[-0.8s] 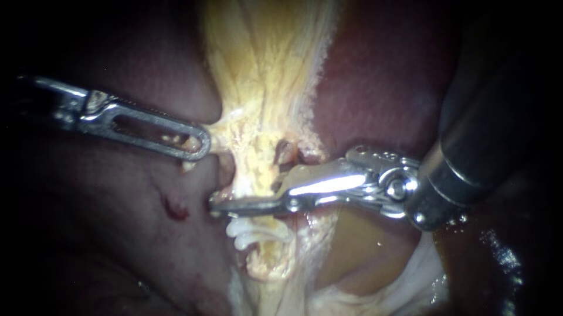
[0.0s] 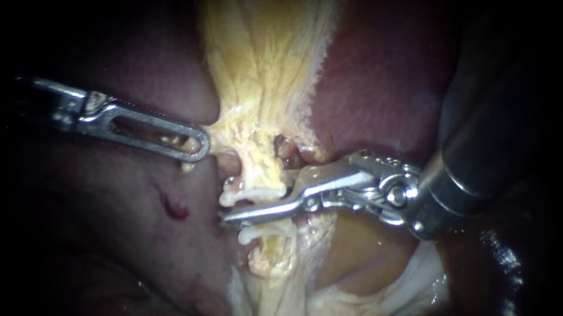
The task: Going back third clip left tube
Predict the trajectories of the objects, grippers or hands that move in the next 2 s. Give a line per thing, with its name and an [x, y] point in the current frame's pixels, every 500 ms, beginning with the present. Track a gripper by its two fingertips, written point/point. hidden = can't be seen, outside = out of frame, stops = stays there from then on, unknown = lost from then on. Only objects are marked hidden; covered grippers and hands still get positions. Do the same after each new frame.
white surgical clip: [252, 195] [249, 193] [245, 192] [252, 190] [266, 188]
left gripper: [208, 147]/[203, 152] [208, 147]/[203, 152] [208, 147]/[203, 153] [229, 149]/[224, 154] [264, 152]/[258, 157]
right gripper: [221, 219]/[229, 180] [268, 215]/[272, 170] [316, 211]/[315, 161] [338, 209]/[335, 155] [344, 207]/[340, 151]

